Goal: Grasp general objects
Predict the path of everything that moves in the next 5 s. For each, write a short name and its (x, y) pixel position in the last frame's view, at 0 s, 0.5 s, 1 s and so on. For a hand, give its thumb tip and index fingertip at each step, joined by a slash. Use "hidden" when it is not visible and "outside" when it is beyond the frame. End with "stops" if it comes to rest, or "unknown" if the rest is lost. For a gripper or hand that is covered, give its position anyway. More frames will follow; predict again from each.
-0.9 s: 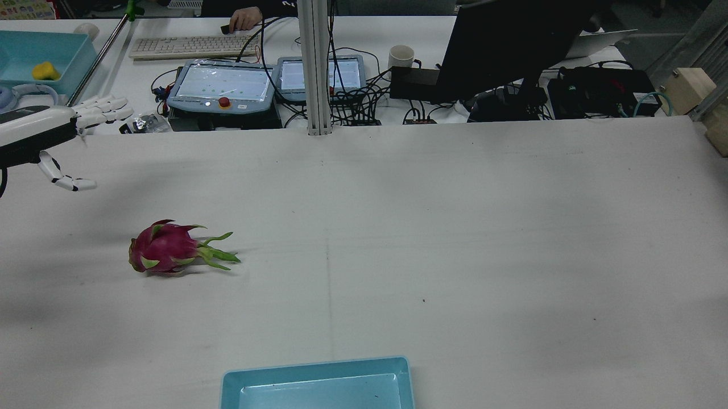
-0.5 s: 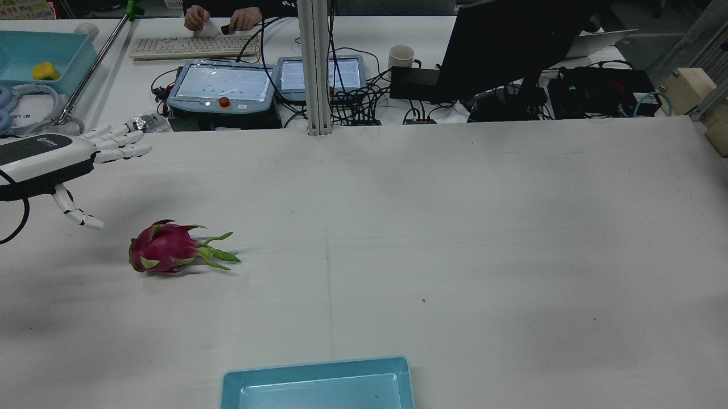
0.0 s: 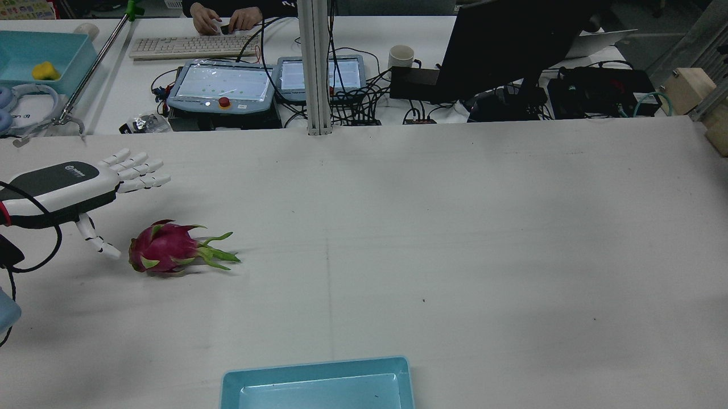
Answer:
pink dragon fruit: (175, 248) (175, 248) (175, 248) (175, 249) (174, 255) (173, 260) (174, 260) (184, 261) (194, 264) (199, 296) (205, 328)
white five-fingered robot hand: (121, 254)/(171, 178) (140, 276)/(187, 197) (139, 277)/(185, 200) (138, 280)/(181, 205) (143, 292)/(171, 226) (138, 298)/(170, 230) (144, 297)/(169, 232) (152, 299)/(181, 233) (160, 304)/(193, 236) (157, 336)/(203, 264) (153, 368)/(213, 292)

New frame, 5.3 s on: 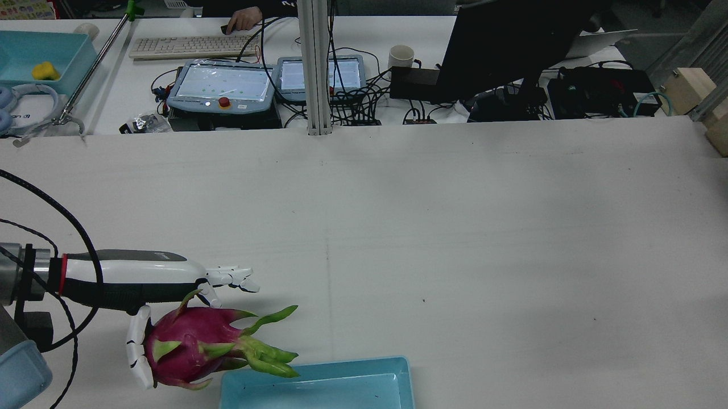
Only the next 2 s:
pink dragon fruit: (208, 345) (274, 398) hidden hidden hidden
white five-fingered robot hand: (151, 386)/(218, 307) (209, 407)/(284, 363) (249, 408)/(322, 401) (252, 405)/(338, 376) (246, 400)/(349, 333)

